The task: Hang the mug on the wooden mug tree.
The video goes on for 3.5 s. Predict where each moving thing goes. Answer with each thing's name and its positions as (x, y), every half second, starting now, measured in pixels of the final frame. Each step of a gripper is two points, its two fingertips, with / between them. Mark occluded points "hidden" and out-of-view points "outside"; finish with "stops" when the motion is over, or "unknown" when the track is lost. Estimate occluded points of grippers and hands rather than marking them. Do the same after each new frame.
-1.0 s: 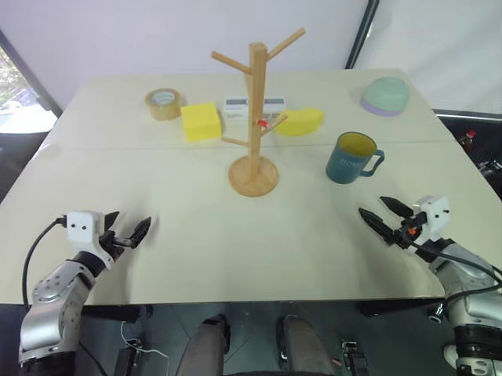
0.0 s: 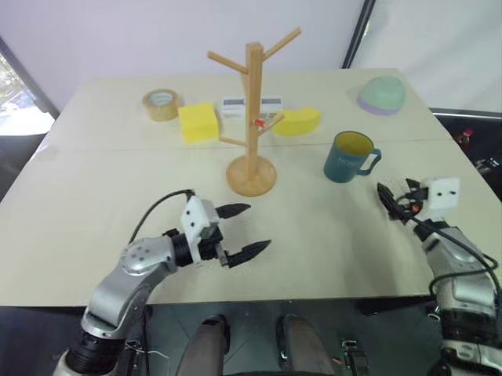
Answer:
teal mug with yellow interior: (352, 157) (352, 157) (350, 164) (286, 142) (271, 154) (264, 152) (260, 150) (255, 148)
left gripper: (251, 206)/(271, 240) (253, 202)/(273, 236) (245, 200)/(266, 233) (184, 170)/(209, 196) (186, 167)/(211, 193) (180, 163)/(207, 187) (173, 162)/(201, 184) (166, 162)/(195, 181)
right gripper: (377, 183)/(406, 179) (363, 169)/(377, 168) (368, 168)/(374, 164) (305, 115)/(307, 109) (289, 127)/(287, 119) (291, 137)/(296, 124) (295, 147)/(308, 128) (300, 157)/(321, 132)

